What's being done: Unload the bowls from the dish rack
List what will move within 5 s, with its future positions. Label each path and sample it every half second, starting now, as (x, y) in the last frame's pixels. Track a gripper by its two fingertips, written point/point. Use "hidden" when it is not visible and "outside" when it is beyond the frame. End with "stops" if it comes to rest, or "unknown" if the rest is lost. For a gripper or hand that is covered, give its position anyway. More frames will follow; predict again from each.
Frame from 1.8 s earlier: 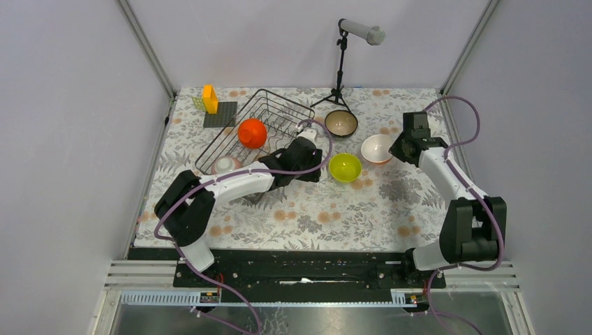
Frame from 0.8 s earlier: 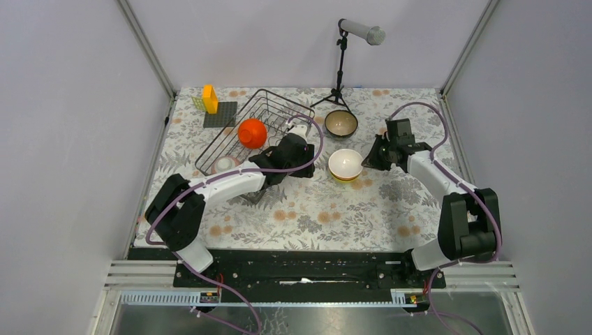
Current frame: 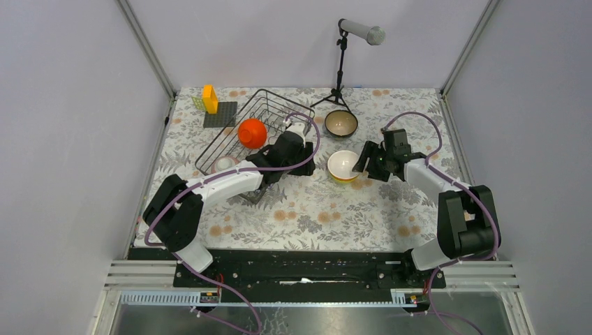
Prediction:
white bowl: (344, 165) (350, 162) (357, 157) (372, 145) stops
lime green bowl: (344, 168) (349, 166) (356, 161) (371, 149) (371, 148) (371, 148) (371, 148) (371, 148) hidden hidden hidden
robot's left gripper: (302, 165)/(314, 166) (302, 165)/(314, 166) (302, 166)/(314, 167) (301, 166)/(313, 167) (299, 163)/(311, 164) (278, 148)/(290, 148) (233, 121)/(245, 116) (222, 124)/(235, 118) (221, 136)/(232, 129) (225, 139)/(234, 133) (227, 142)/(235, 137)
robot's right gripper: (353, 169)/(368, 175) (353, 168)/(359, 171) (369, 165)/(371, 166) (382, 146)/(388, 151) (388, 139)/(394, 142) (372, 131)/(374, 132) (310, 124)/(313, 124) (268, 126)/(277, 125) (257, 126)/(268, 126) (253, 129)/(258, 130) (250, 134)/(250, 134)

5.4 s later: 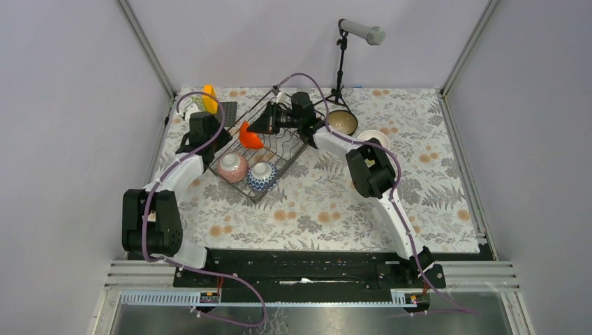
orange bowl: (251, 135) (251, 131) (293, 131) (349, 136) (370, 140) stops
robot's left gripper: (221, 139)/(228, 133) (212, 136)/(219, 129) (225, 139)/(231, 133) (245, 141)/(252, 137) (248, 143)/(256, 139) (249, 143)/(257, 139) (249, 142)/(257, 138) (250, 142)/(258, 139) (249, 143)/(257, 140) (248, 144)/(257, 140) (241, 151)/(257, 144)
robot's right gripper: (248, 130)/(248, 130) (246, 131)/(246, 131) (275, 122)/(276, 122) (344, 138)/(344, 138) (363, 137)/(363, 137) (361, 137)/(362, 137) (356, 139)/(363, 138) (356, 136)/(363, 135) (358, 140)/(360, 140) (355, 142)/(364, 140) (316, 142)/(327, 138)

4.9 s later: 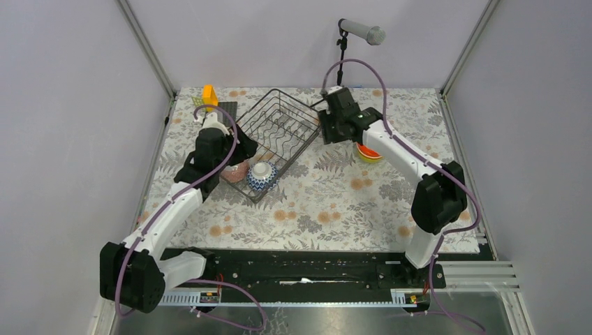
blue patterned bowl with red interior: (262, 176) (262, 176) (262, 176) (263, 172) (264, 169) (264, 169) (265, 168) (265, 168) (265, 167) (265, 163) (266, 157)
robot's left gripper: (242, 150)/(257, 144) (226, 160)/(239, 153) (210, 170)/(230, 157) (205, 172)/(225, 158) (207, 172)/(227, 158) (210, 170)/(229, 157) (210, 170)/(230, 157) (210, 170)/(230, 157) (211, 169)/(231, 156) (222, 166)/(241, 154) (242, 165)/(259, 154)
robot's right gripper: (325, 139)/(337, 136) (276, 150)/(289, 145) (254, 172)/(271, 159) (259, 171)/(270, 161) (258, 165)/(273, 155) (255, 168)/(273, 157) (258, 165)/(271, 157) (257, 164)/(271, 155) (258, 162)/(269, 155) (263, 155)/(274, 152) (268, 146)/(278, 147)

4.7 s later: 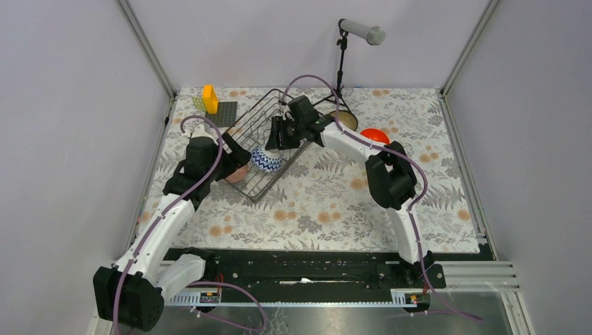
blue patterned bowl with red interior: (266, 158) (266, 155) (268, 154) (268, 153) (268, 152) (262, 155) (259, 157) (270, 146) (293, 147) (317, 172) (322, 194)
robot's left gripper: (232, 165)/(250, 154) (245, 166)/(261, 155) (255, 161)/(266, 153) (260, 157)/(267, 152) (261, 154)/(266, 150) (263, 148)/(263, 148) (261, 150)/(261, 150) (266, 138)/(266, 138) (301, 149)/(301, 149) (322, 185)/(322, 185) (321, 212)/(321, 212)
robot's right gripper: (266, 149)/(277, 149) (268, 145)/(278, 147) (269, 144)/(278, 146) (270, 143)/(278, 145) (270, 140)/(278, 144) (271, 145)/(276, 148) (272, 147)/(280, 150) (284, 134)/(295, 135) (322, 140)/(347, 140) (338, 155)/(357, 154) (322, 169)/(334, 165)

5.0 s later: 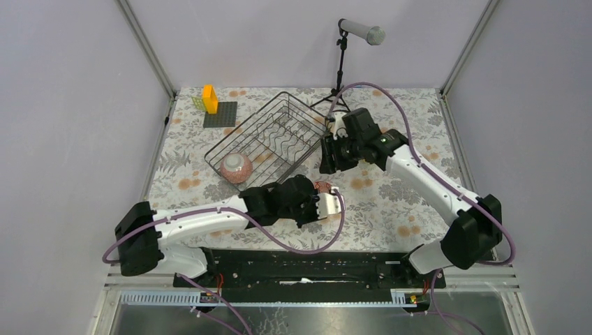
blue patterned bowl with red interior: (322, 195) (322, 196) (322, 195) (322, 191) (325, 182) (334, 168) (338, 164) stops
robot's left gripper: (321, 214)/(321, 214) (319, 216)/(319, 216) (319, 215)/(319, 215) (320, 204)/(321, 216) (299, 170)/(316, 190) (253, 153)/(282, 154) (244, 154)/(272, 151) (221, 153)/(246, 141) (198, 169)/(219, 150) (195, 186)/(212, 164) (196, 188)/(212, 165)
robot's right gripper: (320, 171)/(332, 167) (321, 183)/(330, 179) (322, 185)/(329, 182) (328, 185)/(328, 185) (341, 179)/(341, 179) (350, 167)/(350, 167) (349, 155)/(363, 160) (303, 144)/(324, 144) (253, 154)/(273, 151) (237, 154)/(254, 153) (248, 158)/(257, 157)

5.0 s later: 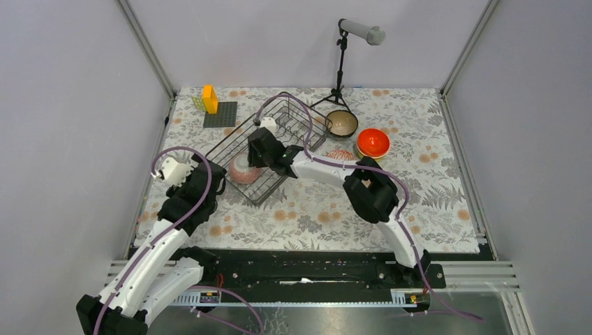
pink bowl: (244, 168) (252, 157) (252, 156) (253, 156) (252, 156) (251, 156) (252, 156) (256, 159) (262, 159) (267, 159) (280, 144)
robot's left gripper: (196, 188)/(212, 165) (211, 177)/(230, 159) (222, 155)/(236, 144) (223, 148)/(227, 144) (219, 147)/(226, 141) (217, 144)/(224, 137) (217, 145)/(225, 137) (216, 145)/(224, 137) (216, 147)/(225, 139) (223, 155)/(235, 145) (235, 152)/(251, 140)
robot's right gripper: (250, 158)/(258, 157) (264, 161)/(271, 160) (260, 162)/(274, 160) (255, 146)/(275, 154) (251, 151)/(270, 162) (250, 149)/(267, 160) (252, 149)/(266, 160) (255, 151)/(271, 157) (255, 155)/(273, 153) (263, 153)/(280, 145) (285, 130)/(300, 132)

